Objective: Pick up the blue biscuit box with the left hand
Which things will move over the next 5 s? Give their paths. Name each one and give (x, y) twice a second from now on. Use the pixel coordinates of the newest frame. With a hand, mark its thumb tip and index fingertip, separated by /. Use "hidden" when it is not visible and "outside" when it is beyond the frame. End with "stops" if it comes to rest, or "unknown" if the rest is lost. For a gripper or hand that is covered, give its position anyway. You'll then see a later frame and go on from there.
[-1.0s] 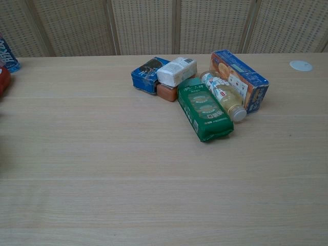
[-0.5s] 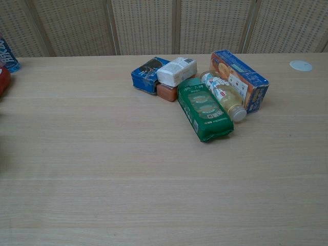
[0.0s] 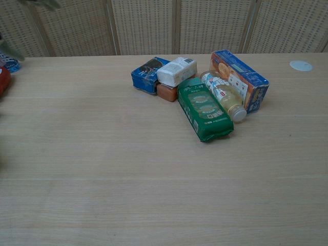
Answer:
small blue biscuit box: (151, 75) (151, 75) (151, 75) (152, 76) (148, 80) (143, 84) (143, 84) (142, 86) (133, 94) (126, 101) (125, 102)
left robot hand: (23, 59)/(58, 7) (90, 78)/(118, 42) (108, 84)/(133, 53) (122, 96)/(146, 67) (117, 110)/(150, 83) (87, 110)/(128, 80) (92, 87)/(129, 57) (112, 104)/(142, 79) (94, 113)/(135, 86) (68, 96)/(126, 69) (79, 94)/(137, 81)

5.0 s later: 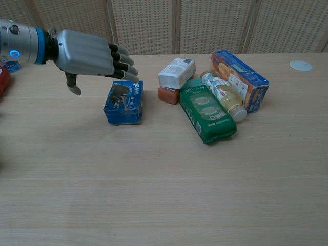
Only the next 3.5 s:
small blue biscuit box: (125, 102) (128, 102) (127, 103) (127, 103) (127, 103) (125, 97) (118, 54) (108, 7)
left robot hand: (79, 94)/(137, 81) (87, 110)/(142, 97) (90, 108)/(143, 95) (101, 110)/(152, 96) (106, 114)/(153, 99) (107, 106)/(146, 95) (96, 64)/(144, 51) (80, 15)/(138, 2)

